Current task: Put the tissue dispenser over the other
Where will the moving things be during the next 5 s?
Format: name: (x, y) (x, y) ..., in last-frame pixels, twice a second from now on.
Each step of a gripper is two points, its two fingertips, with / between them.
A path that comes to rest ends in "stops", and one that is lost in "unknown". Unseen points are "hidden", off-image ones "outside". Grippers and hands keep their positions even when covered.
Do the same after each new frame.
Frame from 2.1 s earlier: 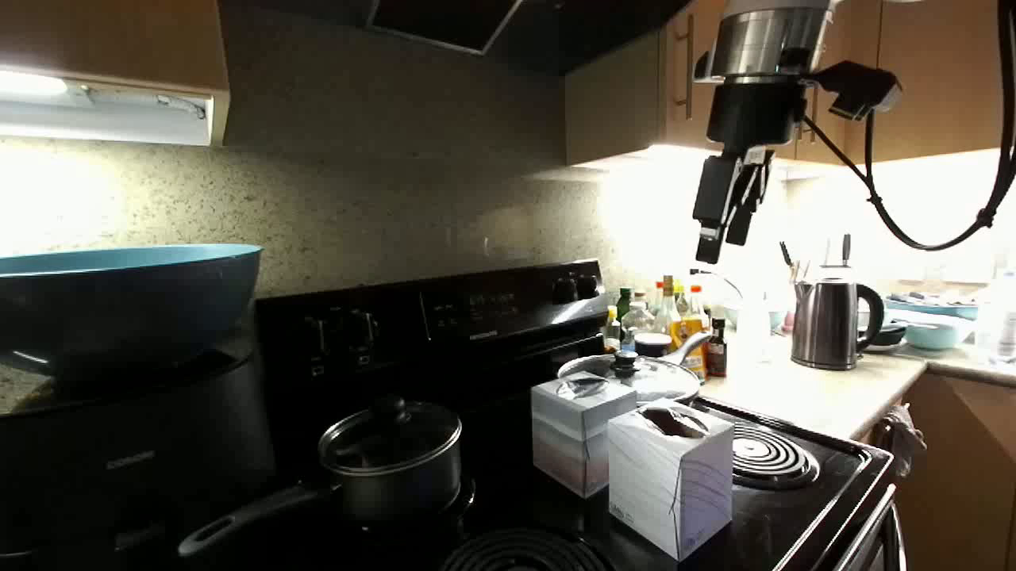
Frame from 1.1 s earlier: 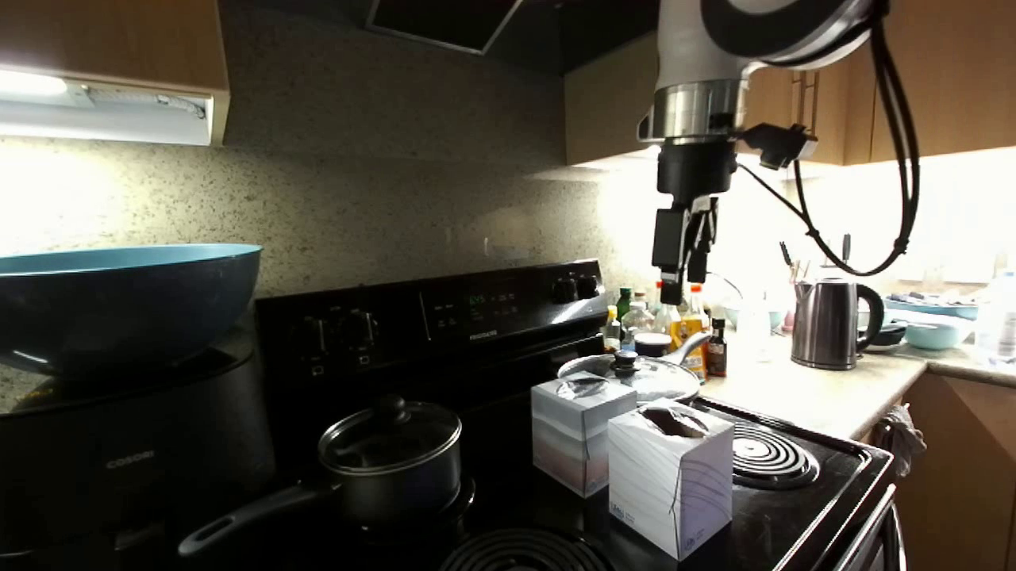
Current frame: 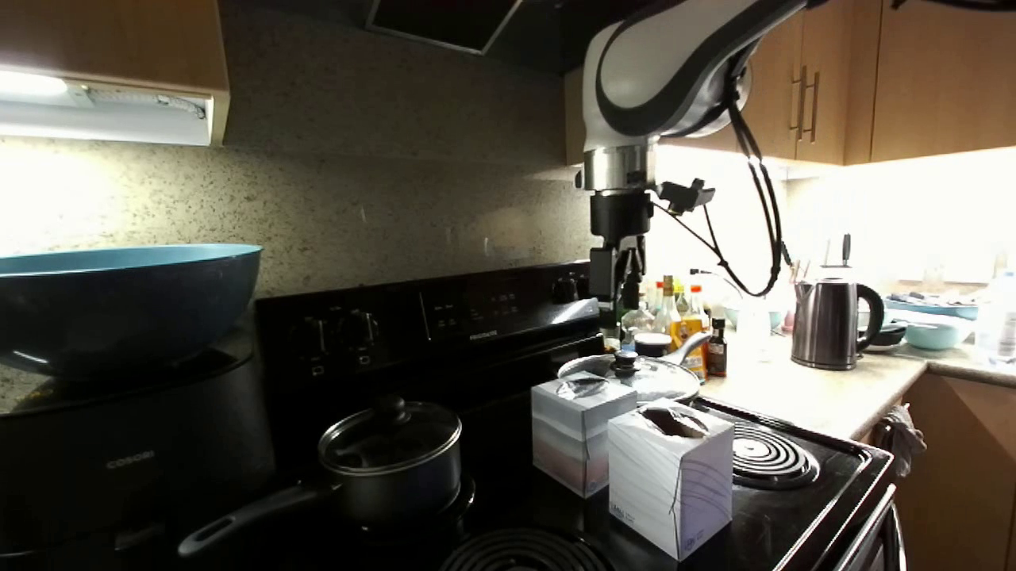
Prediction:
gripper: (632, 310)/(610, 328) (603, 328)/(581, 346) (599, 356)/(577, 375) (595, 391)/(573, 413) (581, 397)/(565, 416) (570, 397)/(564, 403) (570, 385)/(568, 387) (567, 378)/(553, 390) (574, 394)/(550, 417) (574, 401)/(559, 414) (569, 394)/(562, 401)

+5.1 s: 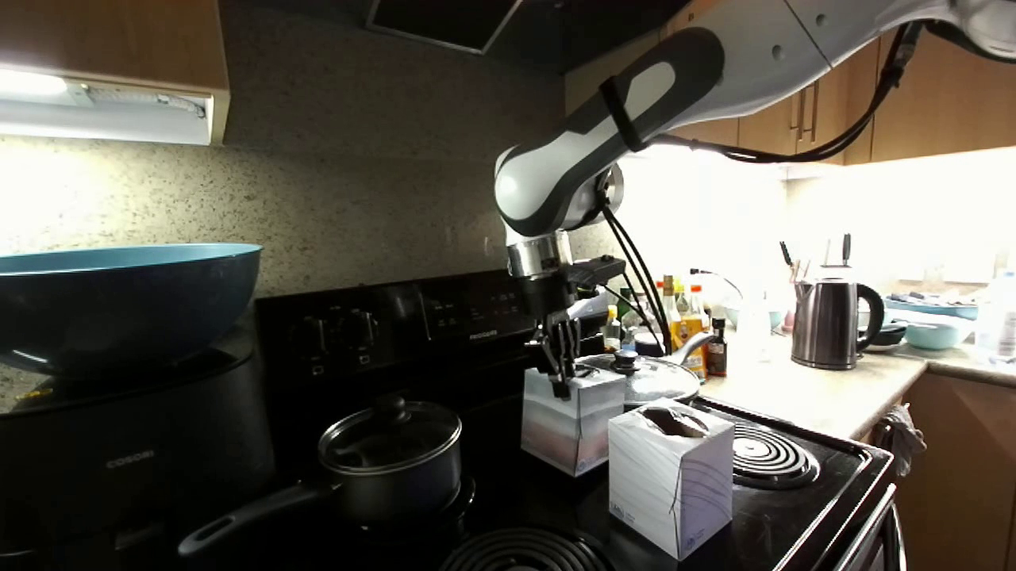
tissue box with pink and grey landscape print: (573, 417) (582, 352) (584, 319) (588, 324) (604, 336) (631, 353) (647, 364) (674, 372) (682, 376) stops
gripper: (571, 389)/(564, 396) (582, 322)/(578, 330) (585, 280)/(581, 288) (587, 285)/(581, 292) (601, 305)/(593, 312) (623, 313)/(613, 321) (637, 325)/(626, 332) (663, 331)/(652, 338) (671, 340)/(661, 346) (674, 339)/(660, 348) (679, 328)/(648, 347)

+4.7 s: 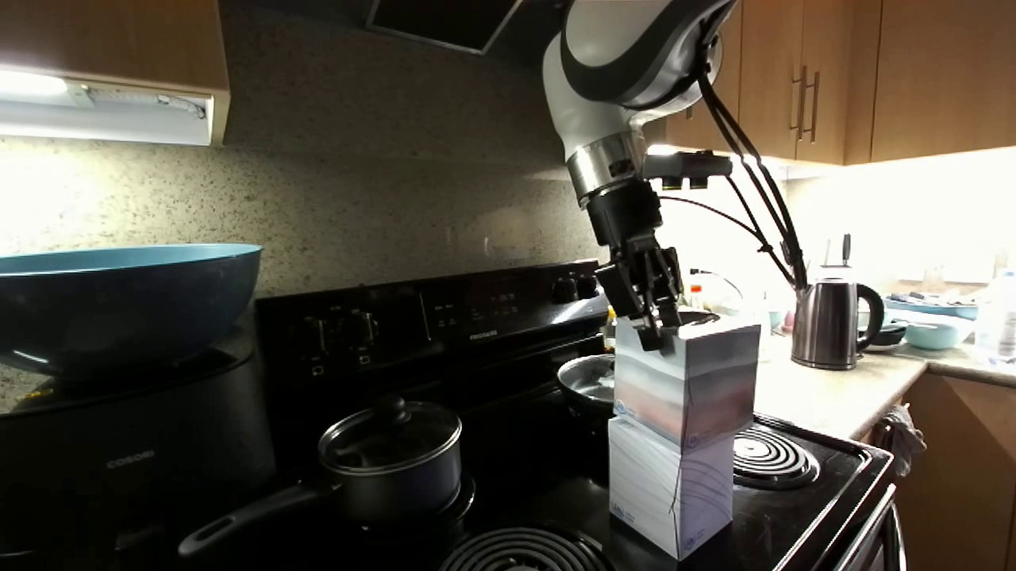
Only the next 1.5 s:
gripper: (676, 336)/(656, 348) (680, 324)/(644, 345) (653, 287)/(623, 313) (619, 250)/(590, 277)

